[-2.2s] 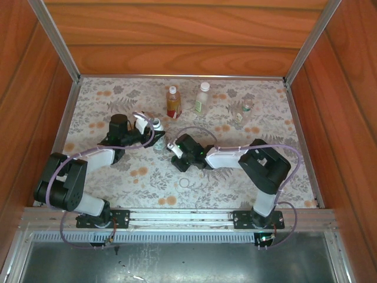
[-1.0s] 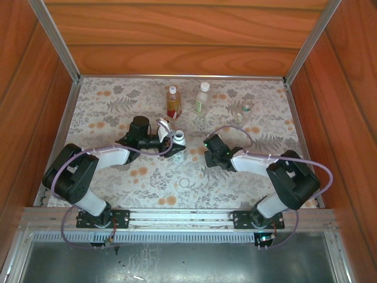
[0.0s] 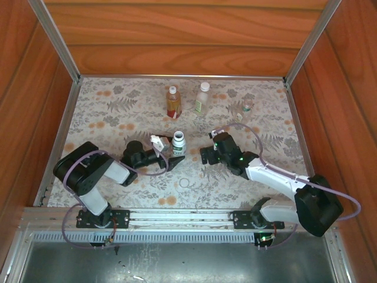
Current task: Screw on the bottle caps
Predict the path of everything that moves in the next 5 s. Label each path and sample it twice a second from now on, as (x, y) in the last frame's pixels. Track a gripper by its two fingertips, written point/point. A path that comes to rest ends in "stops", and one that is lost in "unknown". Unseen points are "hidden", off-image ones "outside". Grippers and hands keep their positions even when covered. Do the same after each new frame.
white plastic bottle: (179, 146) (180, 146) (180, 146) (182, 148) (185, 147) (188, 140) stops
robot's left gripper: (176, 139)/(184, 157) (178, 137)/(186, 151) (180, 136)/(187, 147) (184, 140)/(189, 151) (185, 140)/(190, 151) (191, 130)/(195, 142) (188, 134)/(194, 147) (188, 132)/(194, 146) (190, 133)/(194, 143) stops
robot's right gripper: (201, 151)/(220, 146) (202, 155)/(221, 150) (202, 155)/(221, 151) (206, 156)/(222, 153) (206, 158)/(221, 156) (206, 154)/(221, 151) (207, 154)/(222, 152) (207, 154)/(222, 152) (207, 154)/(222, 153) (207, 157)/(221, 156) (207, 155)/(219, 153)

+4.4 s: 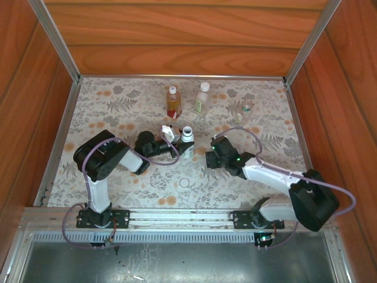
robot's right gripper: (207, 156)/(222, 155) (207, 155)/(220, 154) (208, 156)/(218, 155) (210, 155)/(218, 155) (201, 141)/(209, 139) (186, 131)/(194, 127) (184, 133)/(192, 129) (183, 135)/(191, 129) (183, 135)/(193, 129) (185, 131)/(195, 125) (187, 129)/(193, 126)

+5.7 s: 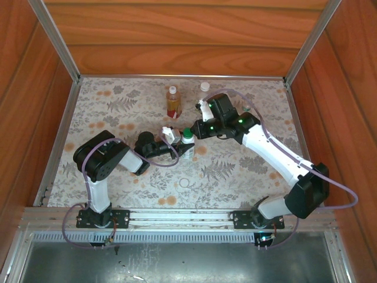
white plastic bottle: (187, 144) (188, 150) (190, 157) (190, 158) (190, 158) (190, 154) (192, 147) (190, 148) (188, 150) (186, 152) (185, 152)
green bottle cap: (187, 133) (189, 139) (190, 146) (191, 146) (191, 146) (191, 142) hidden hidden hidden hidden hidden
robot's left gripper: (191, 135)/(195, 144) (192, 137)/(195, 146) (195, 150)/(195, 160) (196, 150)/(195, 161) (196, 150)/(195, 161) (195, 145)/(196, 155) (194, 135)/(198, 144) (194, 135)/(197, 145) (193, 141)/(196, 152) stops
robot's right gripper: (190, 132)/(192, 131) (189, 138)/(197, 134) (196, 158)/(197, 140) (189, 154)/(189, 141) (188, 152)/(188, 143) (189, 147)/(190, 139) (188, 136)/(195, 130) (188, 137)/(200, 129) (196, 154)/(198, 139) (193, 155)/(191, 142) (193, 155)/(191, 143)

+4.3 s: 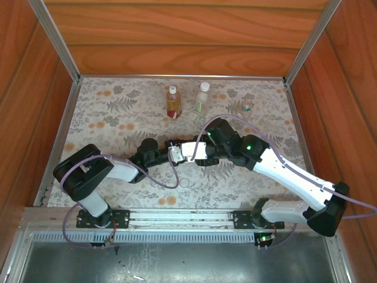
green bottle cap: hidden hidden hidden hidden hidden (191, 150) hidden hidden (187, 149) (185, 149) (184, 146)
robot's left gripper: (192, 142)/(195, 153) (191, 142)/(194, 153) (191, 142)/(194, 153) (190, 141)/(193, 152) (189, 140)/(193, 150) (189, 142)/(192, 153) (189, 144)/(192, 156) (189, 144)/(192, 156) (189, 146)/(192, 157) (188, 148)/(189, 159) (188, 144)/(189, 160)
robot's right gripper: (193, 157)/(192, 143) (192, 155)/(191, 142) (193, 155)/(191, 145) (191, 152)/(192, 142) (190, 147)/(198, 144) (190, 150)/(200, 138) (193, 160)/(193, 144) (191, 157)/(191, 147) (190, 160)/(193, 147) (184, 159)/(190, 143) (181, 153)/(184, 144)

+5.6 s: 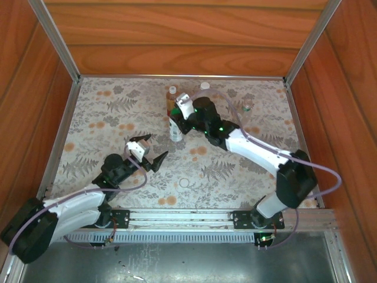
white plastic bottle: (176, 126) (156, 111) stops
green bottle cap: (175, 113) (154, 97) (153, 96) stops
clear bottle with green ring: (244, 113) (244, 113) hidden hidden hidden (244, 113) (243, 113) (232, 116) (194, 134) (184, 146) (183, 145)
robot's left gripper: (152, 135)/(167, 151) (142, 141)/(159, 154) (144, 144)/(161, 157) (151, 140)/(166, 155) (164, 136)/(178, 151) (179, 135)/(191, 151) (180, 135)/(191, 151) (173, 137)/(185, 153) (164, 140)/(175, 156) (166, 143)/(176, 159) (172, 139)/(180, 156)
robot's right gripper: (171, 117)/(178, 111) (150, 100)/(156, 95) (146, 100)/(155, 93) (157, 96)/(171, 87) (220, 103)/(241, 100) (240, 103)/(258, 105) (242, 105)/(251, 106) (230, 105)/(238, 103) (184, 131)/(190, 126) (177, 144)/(185, 134) (185, 144)/(201, 131)

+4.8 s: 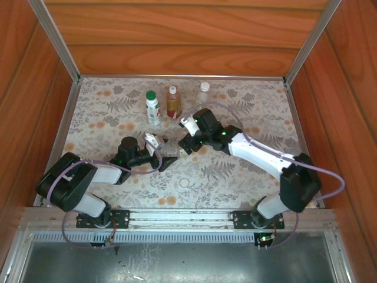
robot's left gripper: (168, 141)/(177, 158) (175, 136)/(182, 153) (182, 135)/(185, 150) (184, 138)/(186, 149) stops
robot's right gripper: (179, 144)/(193, 130) (191, 150)/(209, 139) (195, 157)/(213, 148) (196, 159)/(211, 152) (185, 182)/(197, 168) (181, 184)/(188, 174) (181, 185)/(186, 177) (184, 184)/(189, 177) (184, 162)/(190, 157) (183, 136)/(191, 132) (181, 136)/(188, 131)

